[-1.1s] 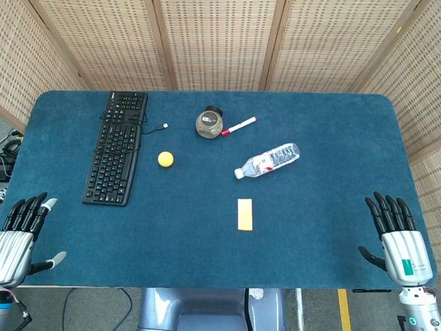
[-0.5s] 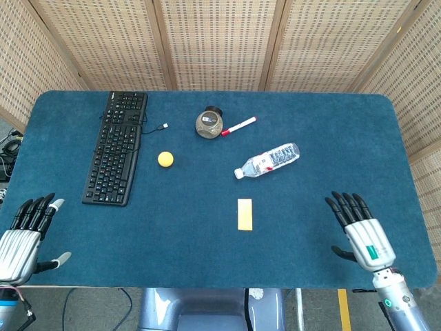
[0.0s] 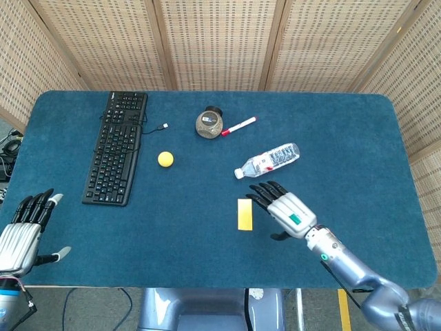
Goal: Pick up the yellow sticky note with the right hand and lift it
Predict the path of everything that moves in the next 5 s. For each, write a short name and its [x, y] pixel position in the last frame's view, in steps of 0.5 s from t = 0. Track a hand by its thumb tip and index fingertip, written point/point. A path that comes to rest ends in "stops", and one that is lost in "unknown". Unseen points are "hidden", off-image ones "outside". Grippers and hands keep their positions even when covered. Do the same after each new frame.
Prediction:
right robot hand: [272, 237]/[247, 195] [247, 232]/[226, 203] [241, 233]/[222, 207] [241, 232]/[224, 209] [244, 230]/[228, 207] [246, 223]/[232, 200] [249, 224]/[235, 200] [246, 229]/[233, 207] [246, 225]/[236, 206] [244, 221]/[238, 210] [243, 220]/[238, 211]

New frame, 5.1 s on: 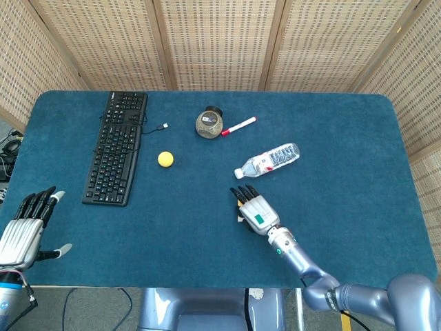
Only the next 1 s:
yellow sticky note: [244, 211] [252, 182] [227, 204]
right robot hand: [243, 219]/[238, 211] [252, 186]/[248, 177] [231, 203]/[227, 195]

